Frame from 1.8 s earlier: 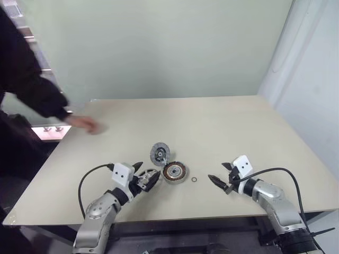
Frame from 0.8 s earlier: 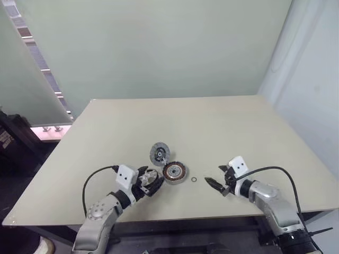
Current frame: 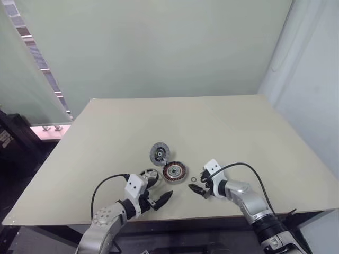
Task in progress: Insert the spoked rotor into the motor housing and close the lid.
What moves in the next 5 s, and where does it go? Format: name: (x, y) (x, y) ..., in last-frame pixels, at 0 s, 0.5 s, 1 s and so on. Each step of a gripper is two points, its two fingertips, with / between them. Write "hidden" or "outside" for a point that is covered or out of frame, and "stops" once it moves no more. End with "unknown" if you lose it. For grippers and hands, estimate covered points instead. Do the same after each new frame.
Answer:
small metal ring washer: (194, 179) (194, 179) (193, 179) (190, 170) (182, 166) (174, 169) stops
left gripper: (158, 178)/(173, 191) (158, 179)/(173, 192) (158, 179)/(173, 192) (153, 178)/(169, 190) (146, 175)/(162, 187) (142, 174)/(158, 185) (141, 174)/(157, 185) stops
right gripper: (188, 185)/(201, 173) (185, 185)/(198, 173) (187, 183)/(194, 176) (188, 172)/(191, 169) (180, 167)/(184, 164) (172, 170)/(175, 167) (171, 172)/(174, 169) (171, 171)/(174, 169) (169, 173)/(174, 167) (167, 172)/(173, 166) (169, 169)/(172, 166)

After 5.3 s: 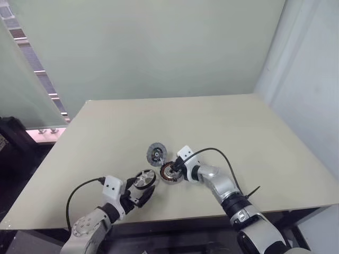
spoked rotor: (146, 179) (146, 179) (146, 179) (146, 179) (148, 179) (151, 181) (164, 170) (174, 164) (174, 166) stops
left gripper: (138, 177)/(155, 185) (132, 189)/(147, 186) (142, 183)/(146, 180) (148, 183)/(150, 178) (151, 186)/(153, 182) (152, 189)/(155, 186) (164, 179)/(166, 177) (174, 173)/(176, 170) stops
right gripper: (170, 168)/(173, 166) (169, 178)/(181, 164) (175, 176)/(186, 160) (179, 178)/(190, 162) (182, 178)/(193, 163) (184, 177)/(196, 162) (188, 178)/(199, 164) (191, 181)/(203, 167) stops

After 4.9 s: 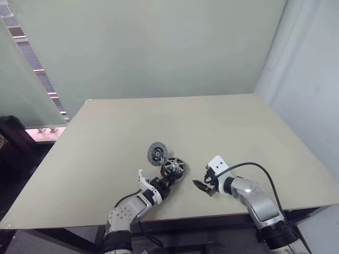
left gripper: (174, 175)/(176, 173) (174, 175)/(176, 173) (174, 175)/(176, 173) (173, 175)/(175, 172) (170, 173)/(172, 169) (167, 183)/(169, 180) (142, 178)/(154, 174) (135, 174)/(147, 172) (141, 178)/(145, 175) (144, 183)/(147, 181) (146, 187)/(148, 186)
right gripper: (192, 180)/(205, 167) (192, 180)/(205, 167) (192, 180)/(205, 167) (193, 180)/(206, 167) (192, 179)/(205, 166) (192, 179)/(204, 166) (177, 163)/(181, 159) (171, 171)/(176, 166) (174, 173)/(183, 164) (181, 184)/(187, 164) (181, 187)/(187, 165)

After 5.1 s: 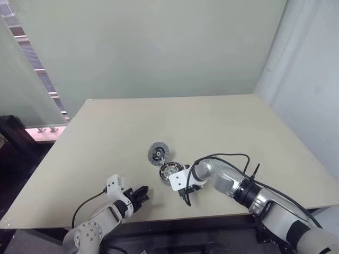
spoked rotor: (171, 172) (174, 176) (178, 180) (180, 185) stops
motor housing with copper coils: (171, 174) (174, 177) (178, 182) (180, 187) stops
round grey motor lid: (158, 154) (167, 156) (178, 159) (188, 162) (189, 164) (189, 166) (192, 167) (194, 169) (195, 172) (196, 172) (198, 174)
left gripper: (146, 187)/(148, 186) (148, 188)/(150, 188) (150, 190)/(152, 189) (152, 190)/(154, 189) stops
right gripper: (181, 187)/(186, 166) (180, 190)/(186, 169) (181, 194)/(188, 173) (180, 198)/(188, 176) (182, 198)/(189, 177) (184, 200)/(191, 178) (183, 205)/(189, 179) (181, 204)/(187, 179) (177, 202)/(183, 178) (172, 199)/(180, 177) (172, 201)/(179, 179)

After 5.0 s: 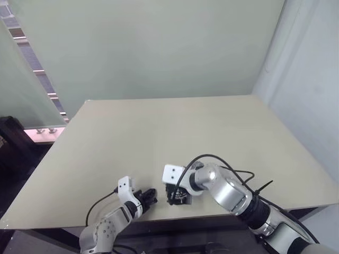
round grey motor lid: (198, 174) (199, 175) (194, 176) (181, 184) (180, 186) (179, 186) stops
right gripper: (172, 201)/(179, 179) (201, 148)/(204, 139) (198, 176)/(200, 167) (182, 177)/(190, 163) (178, 182)/(186, 165) (178, 191)/(183, 173) (175, 193)/(180, 176) (173, 192)/(180, 176) stops

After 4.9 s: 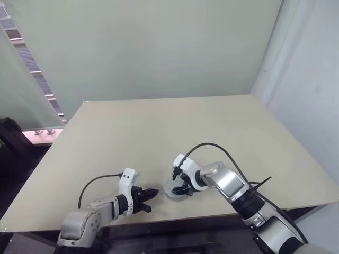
left gripper: (157, 189)/(159, 190) (157, 188)/(159, 189) (157, 188)/(159, 189) (156, 189)/(158, 190) (155, 189)/(157, 190) (160, 186)/(162, 187) (165, 184)/(167, 186) (166, 184)/(168, 186) (166, 184)/(168, 186) (165, 185)/(167, 186) (161, 185)/(163, 186)
right gripper: (172, 192)/(178, 176) (171, 192)/(177, 176) (168, 192)/(175, 177) (168, 192)/(175, 178) (168, 192)/(174, 177) (168, 192)/(175, 177) (170, 192)/(176, 177) (171, 176)/(184, 168) (183, 178)/(189, 179) (178, 180)/(189, 189) (178, 184)/(182, 187)

